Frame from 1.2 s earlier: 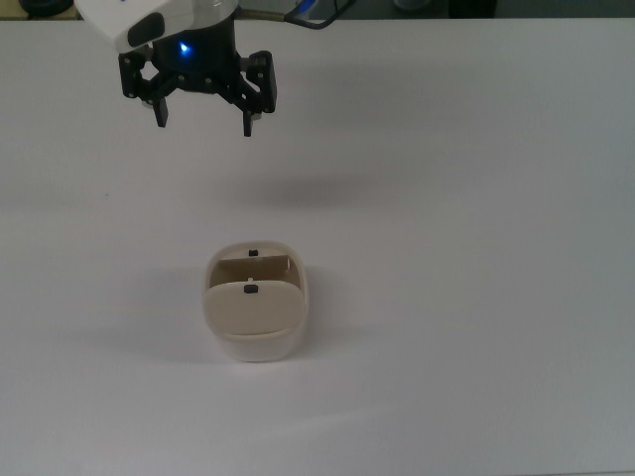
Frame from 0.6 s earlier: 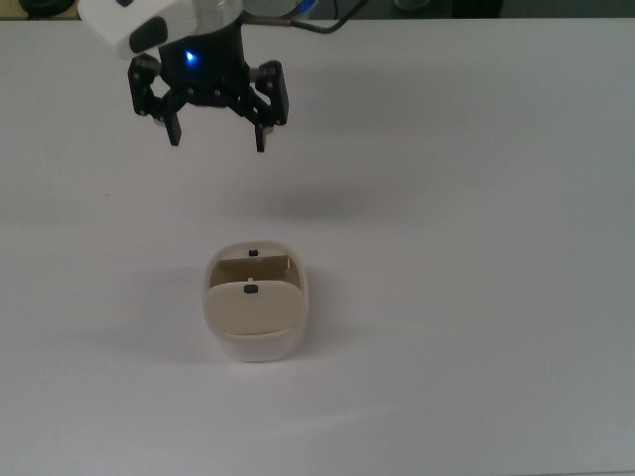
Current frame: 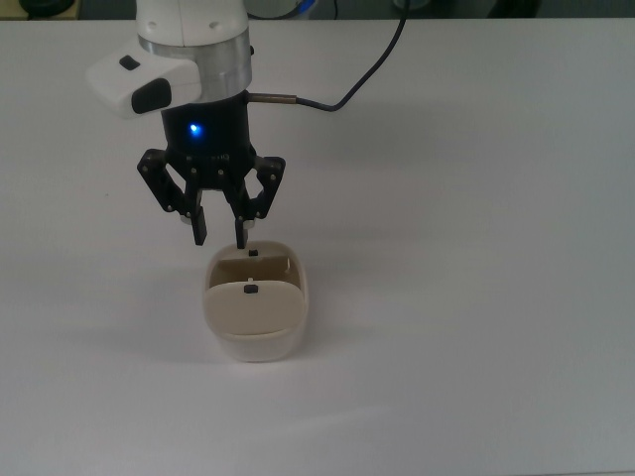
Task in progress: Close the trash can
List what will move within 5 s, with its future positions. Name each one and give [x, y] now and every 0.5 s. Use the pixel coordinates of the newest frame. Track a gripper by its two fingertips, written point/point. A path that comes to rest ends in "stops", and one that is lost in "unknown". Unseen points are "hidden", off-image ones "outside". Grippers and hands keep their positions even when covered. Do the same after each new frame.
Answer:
beige trash can lid: [254, 308] [254, 308] [254, 304] [254, 293] stops
gripper: [200, 237]/[243, 241] [222, 274]/[223, 274] [243, 300]/[244, 300] [245, 280]/[245, 280] [248, 270]/[248, 270] [255, 270]/[255, 270] [254, 271]/[255, 271] [233, 237]/[239, 237] [205, 179]/[252, 182] [190, 158]/[264, 163] [190, 156]/[264, 162]

